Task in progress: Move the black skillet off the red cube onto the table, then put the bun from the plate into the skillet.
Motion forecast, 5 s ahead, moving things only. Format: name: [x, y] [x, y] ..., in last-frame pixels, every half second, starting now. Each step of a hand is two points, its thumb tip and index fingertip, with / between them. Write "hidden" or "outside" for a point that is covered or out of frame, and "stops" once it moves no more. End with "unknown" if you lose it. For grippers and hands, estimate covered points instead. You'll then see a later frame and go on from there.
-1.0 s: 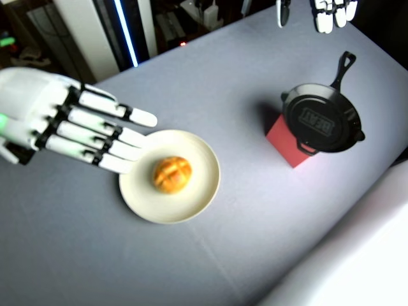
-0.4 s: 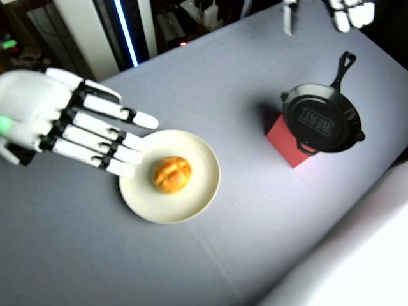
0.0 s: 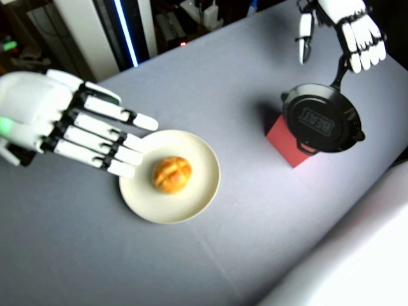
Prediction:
black skillet: [323, 115] [323, 115] [323, 115] [323, 115] [324, 115] [322, 109] [323, 102] [317, 92] [296, 86] [266, 76] [248, 71]
left robot hand: [119, 102]/[156, 126] [120, 107]/[156, 132] [120, 107]/[156, 133] [120, 109]/[156, 135] [120, 110]/[156, 136] stops
right robot hand: [303, 62]/[357, 71] [305, 80]/[359, 98] [309, 88]/[357, 110] [315, 91]/[349, 105] [322, 87]/[341, 98] [328, 80]/[337, 92] [327, 73]/[338, 85] [322, 64]/[335, 75] [310, 59]/[320, 71] [294, 51]/[302, 64] [281, 45]/[283, 61]

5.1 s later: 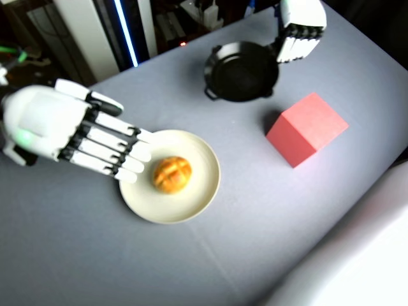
black skillet: [244, 70] [235, 72] [238, 81] [235, 89] [234, 91] stops
golden bun: [172, 175] [172, 175] [172, 175] [172, 175] [172, 175] [172, 175] [172, 175] [166, 165] [190, 120] [214, 92] [225, 87]
left robot hand: [122, 110]/[153, 138] [122, 112]/[152, 140] [122, 112]/[151, 140] [124, 115]/[155, 141] [137, 130]/[172, 148] [150, 145]/[190, 154] [157, 160]/[192, 170] [153, 152]/[185, 163] [181, 105]/[211, 115] [207, 78]/[233, 88] [218, 75]/[243, 84]
right robot hand: [279, 43]/[280, 61] [270, 42]/[270, 62] [267, 45]/[272, 66] [266, 47]/[276, 62] [269, 39]/[294, 45] [272, 30]/[311, 27] [273, 30]/[315, 24] [275, 30]/[315, 25] [277, 31]/[316, 27] [287, 18]/[335, 18] [295, 6]/[354, 7]

